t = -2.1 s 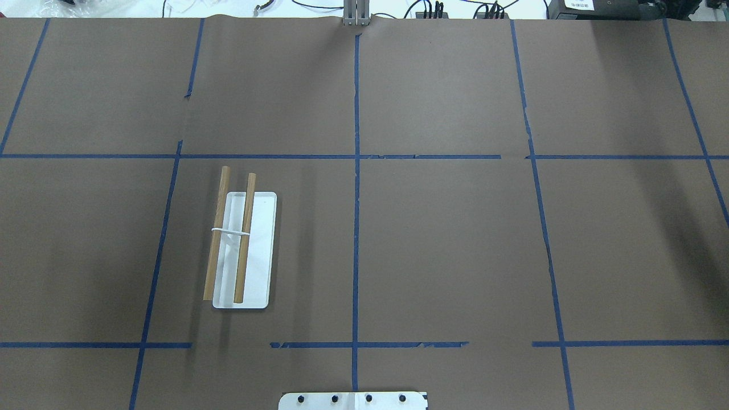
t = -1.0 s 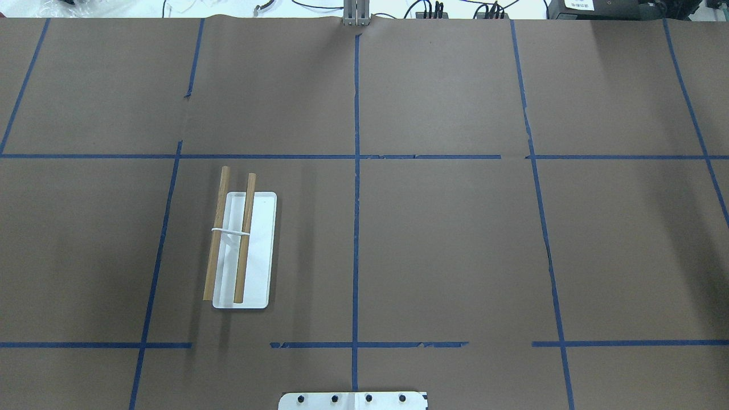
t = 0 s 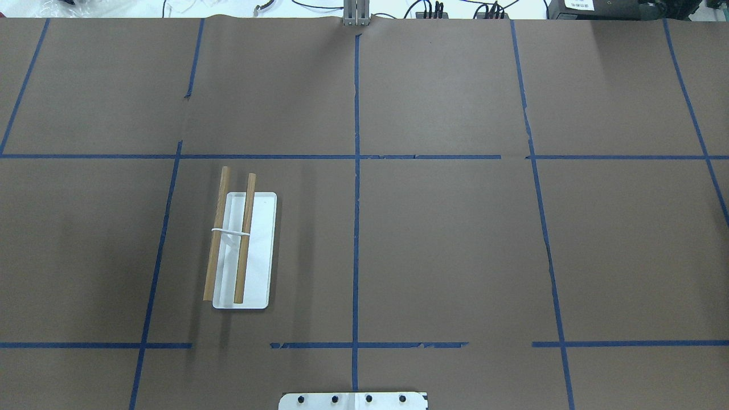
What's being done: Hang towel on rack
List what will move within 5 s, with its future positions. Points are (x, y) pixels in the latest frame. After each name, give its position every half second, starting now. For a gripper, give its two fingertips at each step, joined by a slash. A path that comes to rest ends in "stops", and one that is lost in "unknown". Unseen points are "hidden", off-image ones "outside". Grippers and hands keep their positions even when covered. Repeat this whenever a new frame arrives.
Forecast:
purple towel: hidden hidden (728, 223) (643, 176) (517, 178) (383, 203) (320, 212) (292, 210) (303, 210) (300, 200) (306, 200)
robot's left gripper: outside outside outside outside (22, 100)/(52, 88) (151, 110)/(183, 90) (235, 132)/(269, 100) (268, 162)/(299, 126) (271, 168)/(301, 132) (276, 167)/(302, 134) (288, 157)/(294, 149)
robot's right gripper: outside outside outside (690, 141)/(690, 141) (501, 130)/(502, 131) (346, 162)/(347, 162) (290, 169)/(291, 169) (278, 165)/(279, 165) (282, 158)/(282, 158) (285, 150)/(286, 150) (285, 150)/(286, 150)

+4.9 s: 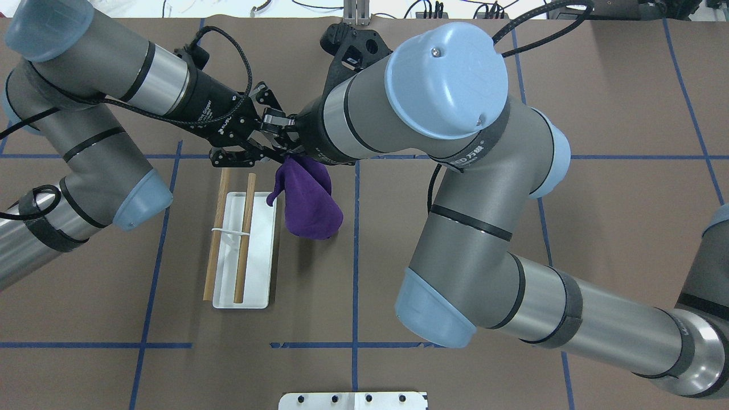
purple towel: (308, 200) (284, 209) (245, 226) (218, 236) (223, 242) (237, 245) stops
robot's left gripper: (285, 159)/(296, 146) (286, 155)/(286, 155) (204, 201)/(205, 200) (112, 224)/(113, 223) (102, 218)/(109, 210) (34, 196)/(57, 185) outside outside outside outside outside
robot's right gripper: (285, 150)/(286, 150) (293, 155)/(296, 156) (364, 170)/(409, 185) (387, 161)/(436, 176) (403, 155)/(451, 170) (529, 133)/(575, 145) (695, 124)/outside outside outside outside outside

